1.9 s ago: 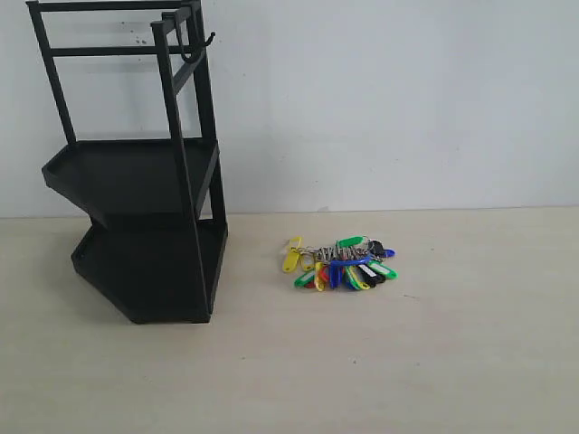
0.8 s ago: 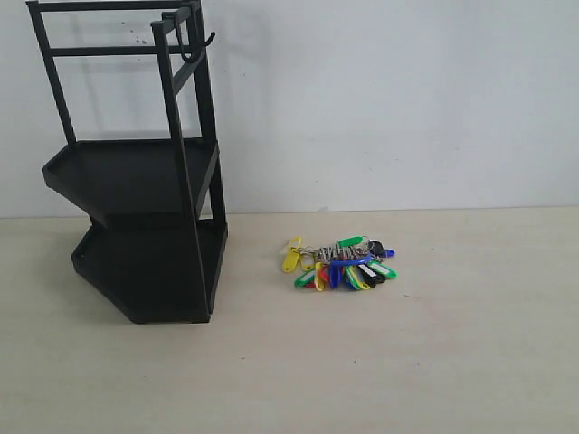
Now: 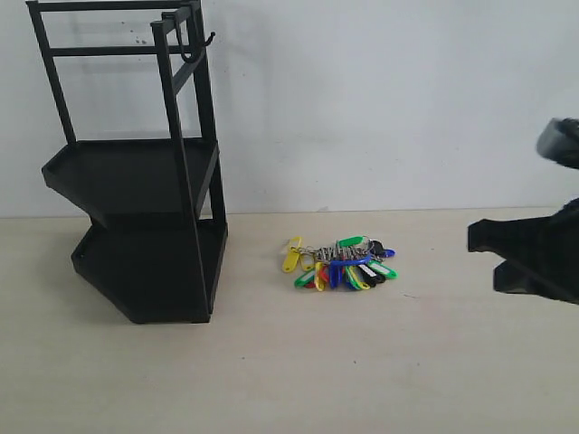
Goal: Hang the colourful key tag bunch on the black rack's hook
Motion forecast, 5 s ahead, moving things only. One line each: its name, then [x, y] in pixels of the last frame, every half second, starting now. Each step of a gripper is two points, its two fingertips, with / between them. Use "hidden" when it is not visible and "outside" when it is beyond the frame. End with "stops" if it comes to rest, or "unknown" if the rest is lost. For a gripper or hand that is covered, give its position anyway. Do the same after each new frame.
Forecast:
colourful key tag bunch: [340, 264] [340, 264] [340, 264] [340, 264] [336, 264] [326, 264] [342, 211] [368, 217] [383, 225] [381, 232] [358, 225]
robot's right gripper: [500, 279]/[501, 279] [376, 260]/[399, 272] [349, 253]/[368, 273] [349, 245]/[368, 265] [337, 252]/[355, 271] [343, 262]/[345, 264] [366, 183]/[368, 183] [415, 168]/[418, 168] [398, 177]/[400, 177] [406, 194]/[409, 193] [373, 179]/[376, 179]

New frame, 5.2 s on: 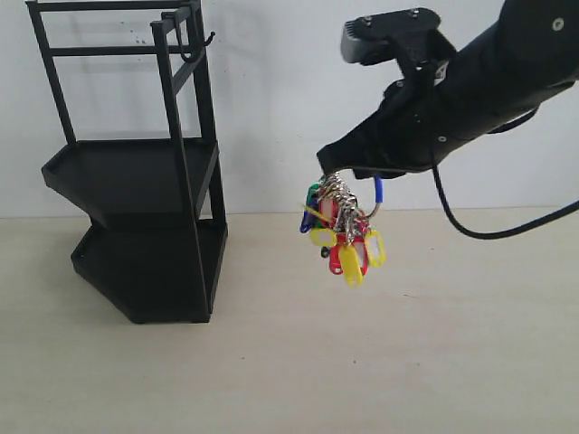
colourful key tag bunch: [345, 220] [278, 178] [234, 141] [221, 114] [217, 114] [212, 121] [214, 128] [218, 124] [212, 129] [207, 135] [202, 140]
robot's right gripper: [357, 169]/[360, 168] [295, 122]/[298, 122] [240, 90]/[243, 90] [238, 65]/[241, 64] [206, 58]/[209, 57] [207, 68]/[209, 68] [173, 74]/[229, 60] [236, 111]/[281, 101] [239, 118]/[285, 106] [259, 156]/[304, 139] [333, 266]/[333, 265]

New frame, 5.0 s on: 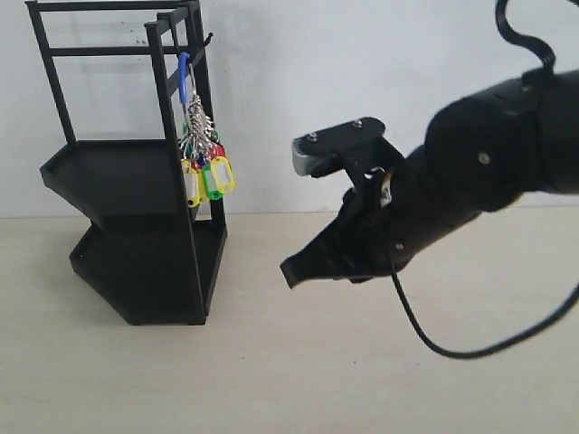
robot's right gripper: [333, 266]/[333, 265] [385, 396]/[386, 396] [384, 394]/[384, 394] [384, 302]/[384, 302] [527, 333]/[527, 333] outside outside outside outside stops

